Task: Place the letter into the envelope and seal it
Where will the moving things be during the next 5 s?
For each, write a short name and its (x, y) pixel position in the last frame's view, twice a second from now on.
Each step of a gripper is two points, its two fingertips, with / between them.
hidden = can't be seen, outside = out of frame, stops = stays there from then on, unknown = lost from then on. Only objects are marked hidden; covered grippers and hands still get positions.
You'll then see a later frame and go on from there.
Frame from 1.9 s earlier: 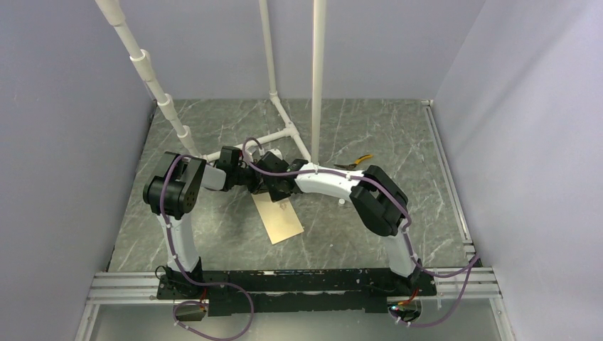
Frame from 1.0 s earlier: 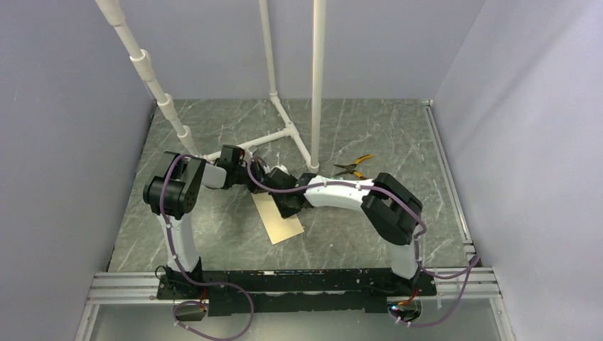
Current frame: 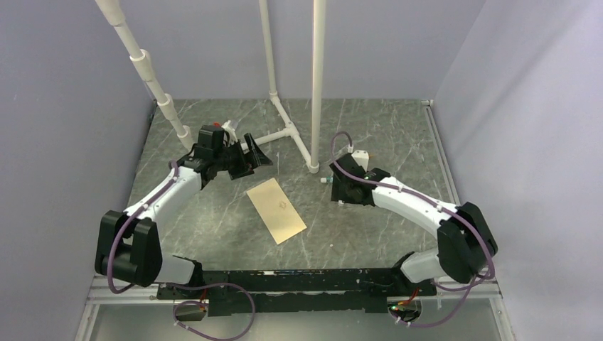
green and white glue stick: (332, 180) (332, 180) (332, 180) (331, 181) (334, 179) (308, 153) (295, 149) (287, 151) (279, 154) (279, 153) (278, 145)
robot's left gripper: (254, 171)/(271, 163) (244, 175)/(264, 167) (244, 175)/(264, 167) (244, 175)/(264, 167) (250, 173)/(268, 167) (265, 152)/(275, 158) (281, 149)/(285, 159) (281, 146)/(283, 153) (282, 144)/(283, 149) (283, 146)/(284, 148) (282, 138)/(282, 140)
robot's right gripper: (338, 196)/(357, 198) (335, 185)/(347, 182) (330, 184)/(339, 176) (331, 190)/(338, 184) (338, 188)/(341, 185) (310, 159)/(312, 156) (282, 157)/(284, 154) (279, 158)/(280, 155) (278, 161)/(279, 158) (277, 159)/(279, 155) (284, 168)/(286, 161)

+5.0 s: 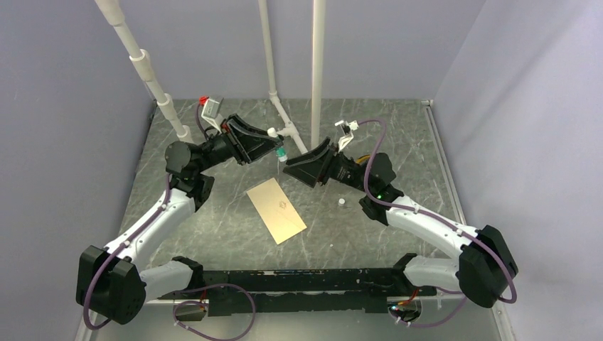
green and white glue stick: (278, 145) (276, 142) (273, 138) (268, 130) (277, 134) (278, 145) (276, 147) (270, 141) (265, 134) (269, 153) (268, 159)
robot's left gripper: (282, 138)/(282, 140) (281, 136)/(281, 139) (278, 130)/(279, 131) (264, 122)/(268, 121) (278, 127)/(280, 129) (283, 143)/(282, 147) (283, 142)/(282, 146) (276, 128)/(278, 129) (261, 120)/(264, 120) (272, 145)/(272, 149) (271, 152)/(270, 157)
robot's right gripper: (284, 168)/(286, 161) (280, 160)/(281, 153) (274, 151)/(275, 149) (272, 136)/(274, 134) (280, 159)/(293, 145) (279, 166)/(281, 158) (280, 160)/(280, 157) (276, 146)/(279, 141) (270, 142)/(284, 127) (277, 172)/(281, 154) (275, 170)/(274, 160)

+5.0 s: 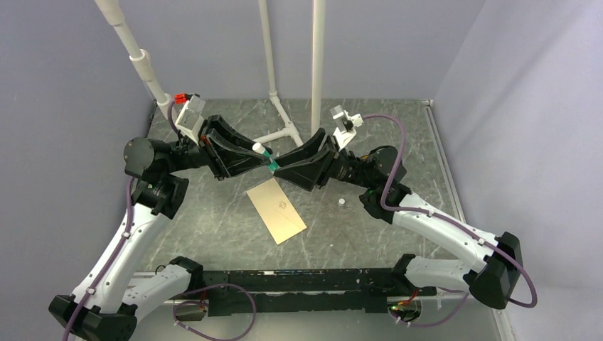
green and white glue stick: (268, 159) (265, 151) (262, 140) (268, 151) (274, 165) (273, 164) (273, 154) (271, 154) (270, 154) (269, 154) (268, 150)
robot's left gripper: (271, 152)/(270, 157) (268, 140)/(269, 143) (257, 133)/(260, 132) (271, 145)/(273, 148) (278, 161)/(277, 165) (277, 158)/(276, 163) (277, 153)/(277, 164) (275, 146)/(275, 155) (281, 151)/(280, 158) stops
robot's right gripper: (274, 170)/(274, 160) (269, 158)/(270, 155) (266, 147)/(269, 143) (278, 186)/(290, 163) (270, 181)/(276, 166) (267, 176)/(268, 171) (264, 167)/(265, 162) (262, 169)/(264, 164) (261, 170)/(262, 166) (261, 171)/(263, 166) (263, 179)/(269, 163)

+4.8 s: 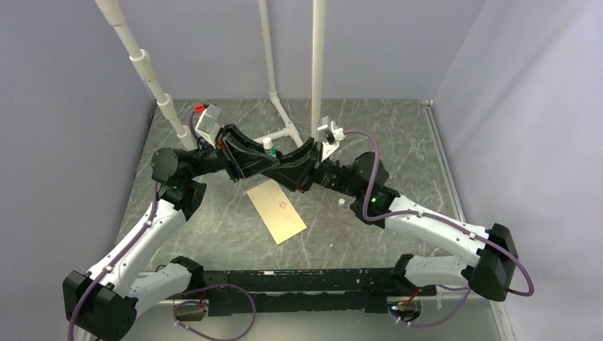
green and white glue stick: (270, 154) (261, 141) (265, 155) (266, 155) (270, 158) (278, 167) (282, 173) (281, 173) (280, 176) (278, 181) (273, 191)
small white cap: (341, 202) (341, 202) (341, 202) hidden hidden (299, 171) (297, 169) (293, 168) (288, 171) (285, 174) (280, 186)
robot's left gripper: (281, 156)/(280, 158) (267, 146)/(270, 148) (269, 160)/(272, 161) (272, 159)/(274, 160) (273, 161)/(275, 162) (285, 173)/(286, 176) (285, 179)/(286, 183) (285, 179)/(286, 183) (286, 181)/(287, 185) (284, 187)/(285, 190) (277, 198)/(278, 202)
robot's right gripper: (262, 170)/(264, 164) (292, 182)/(309, 174) (336, 194)/(350, 196) (339, 202)/(348, 203) (342, 200)/(344, 200) (312, 178)/(314, 178) (297, 168)/(298, 166) (295, 167)/(296, 165) (290, 168)/(291, 167) (287, 173)/(288, 172) (283, 186)/(284, 185)

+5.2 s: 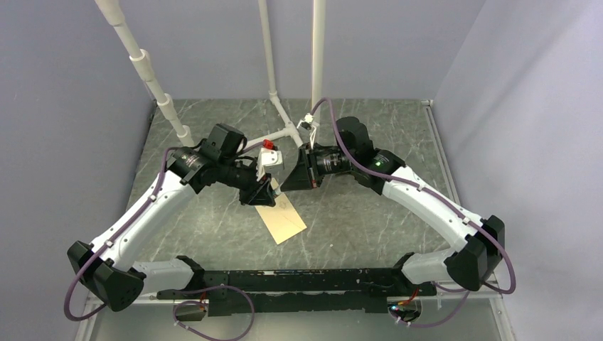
green and white glue stick: (271, 195) (268, 195) (267, 194) (267, 194) (267, 193) (269, 185) (273, 181) (282, 181) (289, 182) stops
small white cap: (278, 191) (273, 192) hidden hidden hidden hidden (280, 178) (286, 183) (290, 189) stops
robot's left gripper: (275, 199)/(276, 203) (271, 197)/(271, 201) (268, 194)/(269, 198) (268, 194)/(269, 198) (267, 197)/(267, 201) (272, 174)/(274, 178) (278, 178)/(279, 182) (284, 182)/(287, 181) (289, 186)/(293, 184) (282, 186)/(293, 182) (252, 156)/(278, 151)
robot's right gripper: (281, 188)/(282, 187) (276, 190)/(277, 189) (272, 189)/(274, 189) (272, 192)/(274, 191) (271, 197)/(273, 196) (271, 174)/(282, 172) (308, 154)/(324, 153) (323, 165)/(337, 168) (329, 174)/(343, 177) (330, 176)/(346, 179) (343, 162)/(372, 169)

